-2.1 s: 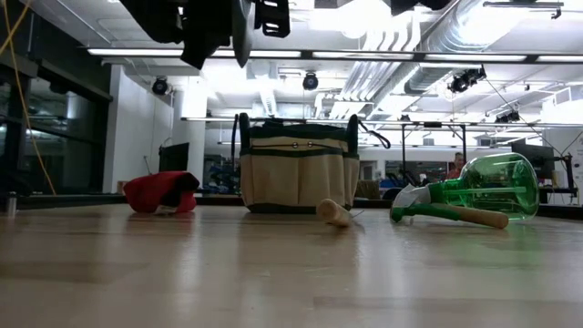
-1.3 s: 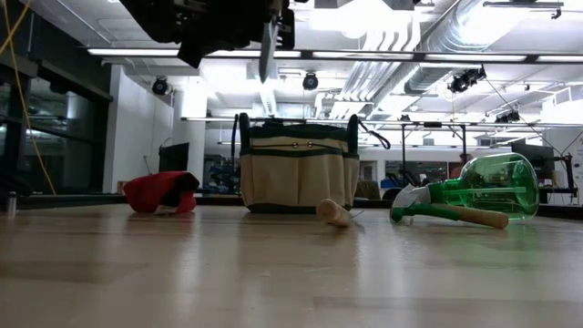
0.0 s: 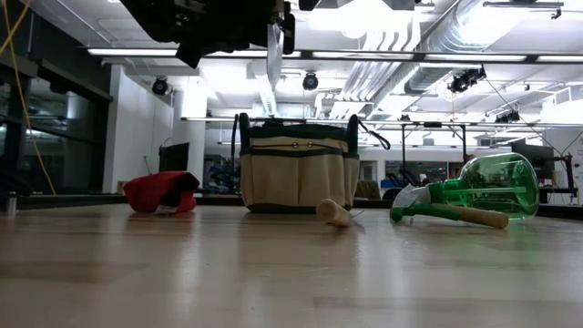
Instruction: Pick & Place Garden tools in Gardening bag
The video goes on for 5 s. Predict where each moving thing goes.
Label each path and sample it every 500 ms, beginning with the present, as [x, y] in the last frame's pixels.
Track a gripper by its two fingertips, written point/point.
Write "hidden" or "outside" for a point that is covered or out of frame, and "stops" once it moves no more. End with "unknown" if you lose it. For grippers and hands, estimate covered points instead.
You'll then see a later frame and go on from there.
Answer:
narrow trowel with wooden handle: [275, 33] [289, 45] [308, 61] [319, 71] [322, 81] [322, 86] [321, 95] [319, 105] [320, 114] [322, 122] [316, 138]
robot's left gripper: [288, 8]/[276, 3] [305, 39]/[291, 32] [282, 54]/[272, 49] [248, 57]/[235, 50] [240, 67]/[226, 60] [228, 83]/[215, 76] [221, 87]/[208, 80] stops
robot's right gripper: outside outside [283, 11]/[286, 14] [294, 29]/[297, 31] [298, 37]/[302, 39] [300, 38]/[303, 40] [301, 52]/[304, 53] [300, 62]/[303, 63] [300, 73]/[303, 74] [302, 81]/[305, 83] [295, 102]/[297, 103]

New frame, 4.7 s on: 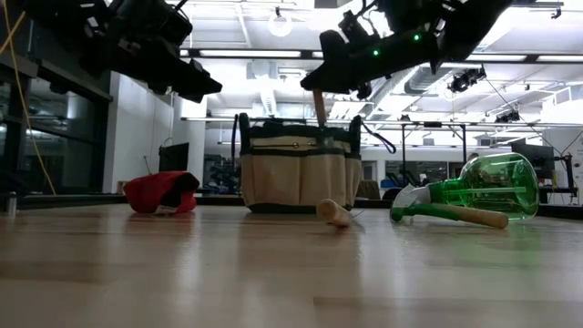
narrow trowel with wooden handle: [322, 126] [315, 145] [323, 151] stops
robot's left gripper: [221, 87]/[209, 80] [221, 87]/[209, 80] [220, 89]/[208, 81] [219, 91]/[207, 83] [223, 93]/[213, 85] [222, 90]/[210, 84] [225, 97]/[214, 92] [223, 100]/[212, 94] [222, 102]/[212, 95] [222, 102]/[212, 96] [220, 106]/[209, 100]
robot's right gripper: [300, 84]/[303, 86] [295, 109]/[298, 109] [303, 118]/[306, 119] [304, 118]/[309, 119] [302, 97]/[316, 103] [323, 73]/[330, 82] [330, 91]/[321, 97] [341, 152]/[320, 143] [353, 201]/[324, 184] [351, 214]/[319, 196] [350, 217]/[323, 203]

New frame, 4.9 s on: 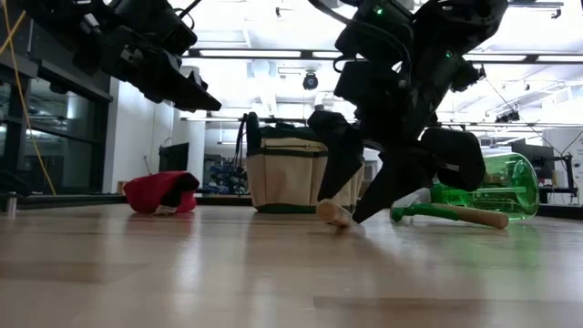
wide trowel with wooden handle: [339, 214] [343, 214] [343, 216] [329, 193] [303, 125] [277, 57] [271, 42] [270, 41] [269, 40] [267, 45] [267, 68]
robot's left gripper: [220, 106]/[209, 100] [220, 106]/[209, 100] [219, 108]/[208, 101] [218, 109]/[207, 103] [228, 74]/[215, 65] [227, 25]/[210, 16] outside outside outside outside [262, 4]/[259, 1]
robot's right gripper: [352, 217]/[321, 201] [353, 223]/[331, 211] [351, 233]/[332, 223] [335, 223]/[328, 219] [277, 90]/[273, 93] [256, 14]/[254, 17] [254, 1]/[253, 4] [254, 3]/[253, 6] [254, 12]/[253, 15] [254, 13]/[253, 17] [251, 37]/[254, 43]

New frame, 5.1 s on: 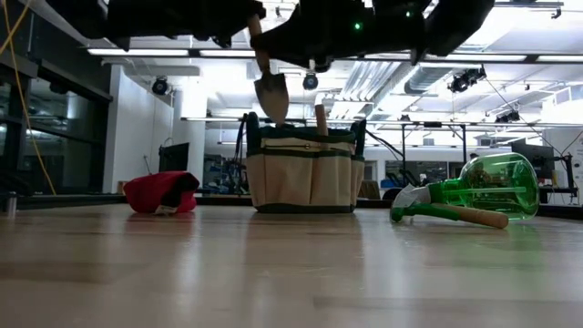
wide trowel with wooden handle: [267, 73] [267, 79] [268, 79] [267, 80] [267, 81] [266, 82] [267, 83] [272, 85] [282, 88] [284, 90] [278, 88]
robot's left gripper: [265, 11]/[263, 8] [268, 24]/[268, 19] [268, 28]/[268, 24] [268, 30]/[268, 26] [268, 31]/[268, 27] [268, 32]/[268, 27] [268, 34]/[268, 30] [267, 37]/[268, 30] [264, 38]/[265, 27] [229, 58]/[229, 50] [199, 79]/[199, 73]
robot's right gripper: [252, 42]/[258, 48] [268, 42]/[281, 46] [272, 37]/[285, 42] [251, 43]/[267, 44] [250, 51]/[265, 52] [250, 42]/[264, 43] [255, 46]/[261, 46] [256, 47]/[261, 47] [269, 53]/[274, 53] [267, 56]/[272, 55] [274, 47]/[279, 47]

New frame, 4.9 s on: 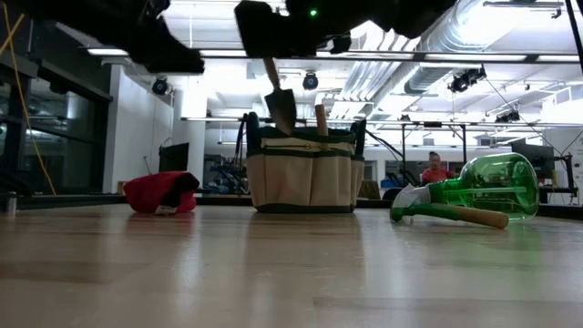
wide trowel with wooden handle: [277, 87] [283, 92] [289, 97] [292, 100] [291, 103] [292, 110] [288, 126] [289, 133] [290, 132] [292, 138] [292, 141]
robot's left gripper: [204, 70]/[204, 64] [186, 78]/[186, 71] [186, 81]/[186, 74] [186, 81]/[185, 74] [186, 81]/[185, 74] [186, 82]/[185, 75] stops
robot's right gripper: [264, 50]/[269, 50] [295, 35]/[299, 37] [283, 55]/[287, 57] [288, 63]/[293, 64] [287, 68]/[291, 69] [286, 81]/[289, 81] [283, 95]/[287, 96] [281, 101]/[288, 103] [282, 89]/[294, 94] [287, 61]/[302, 69] [294, 74]/[294, 74]

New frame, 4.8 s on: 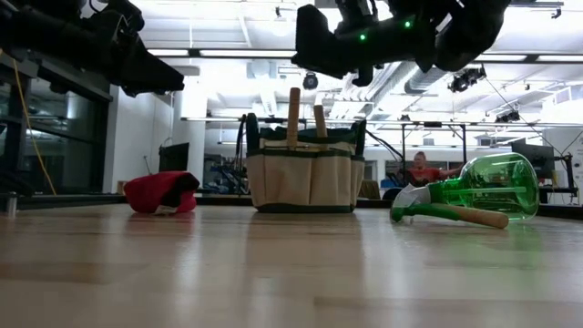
robot's right gripper: [293, 61]/[297, 62] [293, 88]/[293, 88] [304, 80]/[304, 80] [344, 57]/[344, 57] [371, 74]/[374, 76] [405, 118]/[404, 120] [430, 167]/[422, 161] [448, 184]/[438, 174] [452, 186]/[438, 177] [455, 200]/[440, 191] [461, 215]/[444, 204]

